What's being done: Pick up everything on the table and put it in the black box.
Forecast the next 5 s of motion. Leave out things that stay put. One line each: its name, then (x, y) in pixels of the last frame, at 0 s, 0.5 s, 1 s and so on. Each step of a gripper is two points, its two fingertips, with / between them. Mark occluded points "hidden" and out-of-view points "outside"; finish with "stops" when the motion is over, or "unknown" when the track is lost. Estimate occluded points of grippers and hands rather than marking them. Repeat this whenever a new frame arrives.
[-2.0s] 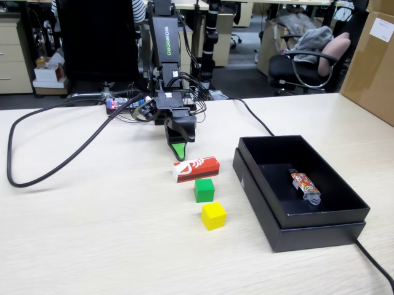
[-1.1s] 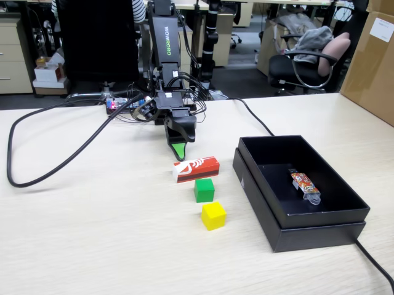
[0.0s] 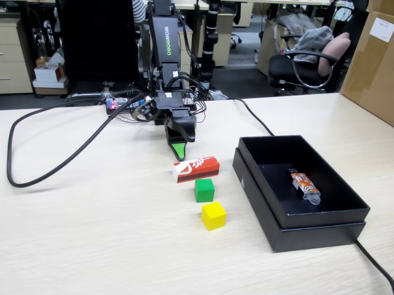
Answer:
red and white carton: (196, 170) (196, 170) (196, 170) (196, 170) (196, 170) (196, 170) (196, 170) (193, 168) (207, 136) (268, 112) (278, 152)
black robot gripper: (181, 160)/(191, 140) (181, 160)/(191, 140) (184, 160)/(195, 140) (189, 150)/(202, 139) (192, 140)/(205, 142) (193, 153)/(207, 163) (193, 166)/(207, 178) (193, 167)/(200, 177) (202, 133)/(214, 144) (262, 111)/(280, 117) (273, 150)/(291, 157)

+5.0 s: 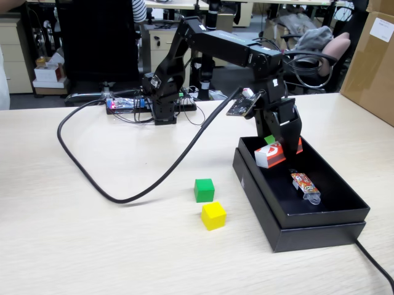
red and white carton: (278, 152) (274, 175) stops
green cube: (204, 191) (204, 191) (204, 191) (204, 191) (204, 191) (204, 191) (204, 191) (204, 191) (203, 183) (217, 150) (277, 116)
black robot gripper: (273, 150)/(291, 157) (262, 164)/(280, 171) (267, 113)/(291, 98) (207, 147)/(219, 151) (197, 167)/(207, 177) (195, 179)/(205, 191) (195, 185)/(206, 198) (194, 186)/(204, 199) (194, 186)/(200, 195) (208, 155)/(216, 161) (265, 124)/(283, 123)

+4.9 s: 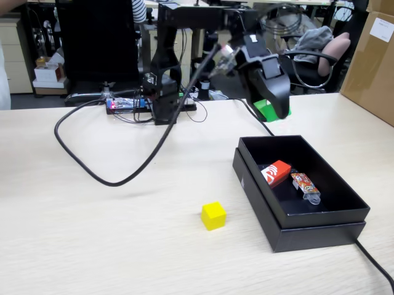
green cube: (276, 111) (279, 137) (282, 172) (283, 188) stops
yellow cube: (214, 216) (214, 216) (214, 216) (214, 216) (214, 216) (214, 216) (214, 216) (213, 213) (213, 201) (238, 159) (273, 123)
black robot gripper: (265, 120)/(283, 118) (267, 140)/(286, 145) (266, 149)/(284, 156) (237, 157)/(252, 163) (207, 177)/(220, 185) (203, 201)/(216, 211) (204, 209)/(218, 221) (205, 211)/(217, 223) (205, 204)/(214, 214) (229, 165)/(242, 169) (264, 127)/(284, 124)

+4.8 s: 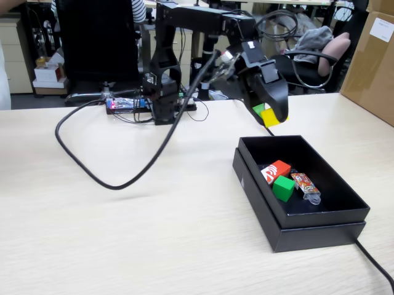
yellow cube: (274, 116) (271, 133) (268, 150) (262, 162) (255, 166) stops
black robot gripper: (264, 125)/(283, 121) (265, 132)/(285, 128) (265, 138)/(288, 135) (247, 147)/(271, 140) (206, 161)/(226, 150) (183, 170)/(196, 161) (179, 168)/(188, 154) (179, 167)/(187, 150) (179, 166)/(186, 147) stops

